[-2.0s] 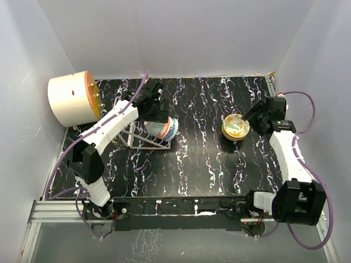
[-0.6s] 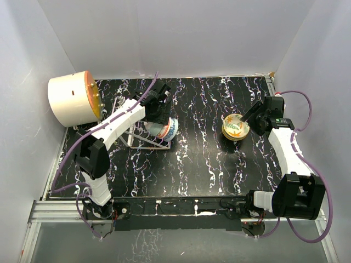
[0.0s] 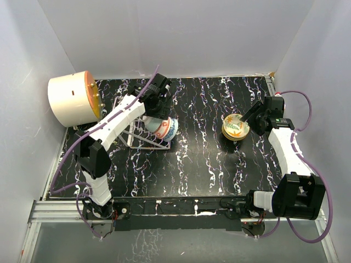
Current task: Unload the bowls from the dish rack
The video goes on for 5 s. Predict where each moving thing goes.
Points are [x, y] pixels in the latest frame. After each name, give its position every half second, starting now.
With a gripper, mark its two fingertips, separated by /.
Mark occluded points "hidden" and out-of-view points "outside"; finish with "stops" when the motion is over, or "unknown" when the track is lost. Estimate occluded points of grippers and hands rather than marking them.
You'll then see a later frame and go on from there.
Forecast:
pale green bowl: [154, 123] [159, 115] [171, 109] [187, 105] [197, 106] [200, 108] [200, 107] [200, 107] [219, 112] [226, 116] [232, 121]
robot's left gripper: [148, 115]/[162, 118] [150, 110]/[164, 113] [164, 102]/[178, 103] [180, 101]/[192, 101] [190, 104]/[200, 102] [194, 107]/[202, 105] [191, 103]/[199, 101] [173, 101]/[188, 97] [154, 114]/[172, 112] [149, 118]/[168, 116] [149, 118]/[168, 117]
robot's right gripper: [242, 119]/[251, 127] [239, 119]/[248, 127] [236, 116]/[245, 123] [226, 110]/[235, 116] [209, 108]/[216, 110] [199, 110]/[204, 111] [201, 109]/[201, 109] [204, 109]/[205, 109] [225, 118]/[226, 119] [241, 124]/[242, 124] [246, 130]/[247, 131]

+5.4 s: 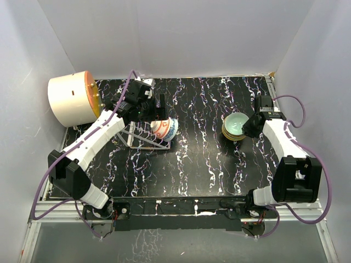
red patterned bowl: [161, 127] [161, 127] [161, 127] [161, 127] [161, 127] [161, 127] [161, 127] [161, 119] [169, 112] [182, 106] [191, 103]
robot's left gripper: [149, 118]/[168, 117] [149, 119]/[168, 117] [150, 120]/[169, 119] [154, 121]/[173, 121] [152, 123]/[171, 125] [153, 124]/[171, 127] [155, 123]/[169, 125] [154, 113]/[169, 115] [162, 107]/[176, 109] [174, 102]/[186, 101] [188, 101]/[197, 98]
robot's right gripper: [245, 132]/[246, 133] [244, 131]/[246, 134] [244, 127]/[249, 132] [244, 126]/[248, 130] [243, 126]/[247, 130] [243, 126]/[247, 130] [242, 126]/[247, 130] [242, 125]/[247, 129] [237, 117]/[242, 121] [226, 108]/[231, 112] [214, 102]/[220, 107]

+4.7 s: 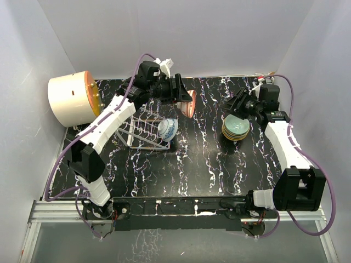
red patterned bowl: [188, 104] [193, 102] [197, 102] [202, 101] [214, 105] [230, 111] [240, 116] [239, 118] [238, 120] [238, 122] [238, 123]
robot's left gripper: [181, 101]/[192, 99] [192, 100]/[200, 97] [195, 99]/[201, 94] [185, 102]/[196, 95] [164, 109]/[181, 106] [161, 116]/[179, 116] [161, 117]/[179, 117] [160, 118]/[179, 118] [160, 118]/[178, 118] [159, 122]/[178, 121] [160, 122]/[178, 122]
robot's right gripper: [221, 106]/[226, 110] [205, 103]/[212, 107] [205, 101]/[205, 102] [205, 104]/[205, 104] [218, 110]/[218, 111] [238, 120]/[239, 121] [250, 125]/[251, 125] [248, 126]/[249, 127] [245, 127]/[247, 128] [244, 124]/[249, 128] [247, 124]/[253, 129]

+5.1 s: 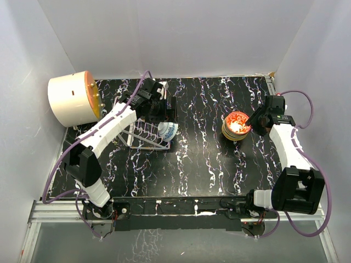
blue patterned bowl: [168, 129] [168, 129] [168, 129] [168, 129] [168, 129] [168, 129] [168, 130] [167, 130] [168, 128] [170, 124] [175, 123]
robot's left gripper: [160, 122]/[178, 122] [159, 123]/[178, 124] [159, 126]/[178, 129] [162, 128]/[180, 131] [161, 127]/[177, 131] [160, 127]/[177, 131] [161, 127]/[175, 131] [160, 127]/[175, 131] [161, 126]/[174, 130] [164, 120]/[177, 124] [169, 119]/[183, 122]

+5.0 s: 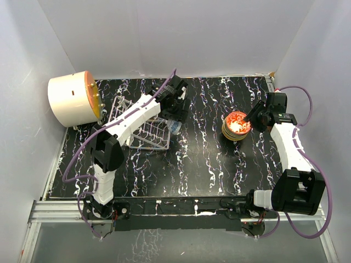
blue patterned bowl: [175, 123] [178, 117] [185, 110] [195, 107] [201, 107] [200, 108] [200, 105] [202, 107] [205, 110] [214, 109] [230, 107]
robot's left gripper: [169, 119]/[183, 122] [172, 115]/[186, 115] [179, 110]/[190, 107] [190, 108]/[198, 103] [193, 109]/[200, 105] [192, 109]/[198, 103] [191, 109]/[199, 103] [188, 107]/[198, 100] [176, 100]/[187, 93] stops
robot's right gripper: [244, 120]/[251, 125] [242, 113]/[248, 119] [229, 107]/[236, 111] [213, 104]/[220, 110] [208, 103]/[212, 106] [208, 106]/[209, 106] [208, 105]/[209, 106] [211, 107]/[211, 107] [217, 110]/[218, 110] [227, 109]/[228, 110] [244, 109]/[244, 110]

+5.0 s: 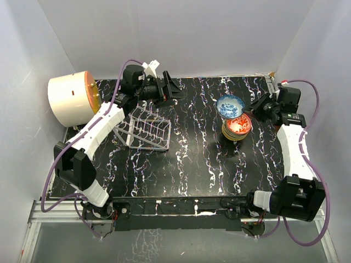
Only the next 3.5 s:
blue patterned bowl: [230, 107] [237, 111] [240, 117] [240, 121] stops
robot's left gripper: [175, 103]/[186, 96] [177, 105]/[188, 97] [178, 106]/[189, 98] [178, 106]/[189, 99] [178, 106]/[189, 99] [178, 106]/[189, 99] [173, 107]/[186, 100] [161, 90]/[178, 84]
robot's right gripper: [244, 109]/[244, 110] [251, 114]/[251, 115] [253, 121]/[253, 121] [253, 126]/[253, 126] [251, 125]/[252, 127] [251, 121]/[254, 126] [256, 108]/[262, 114] [251, 87]/[263, 96]

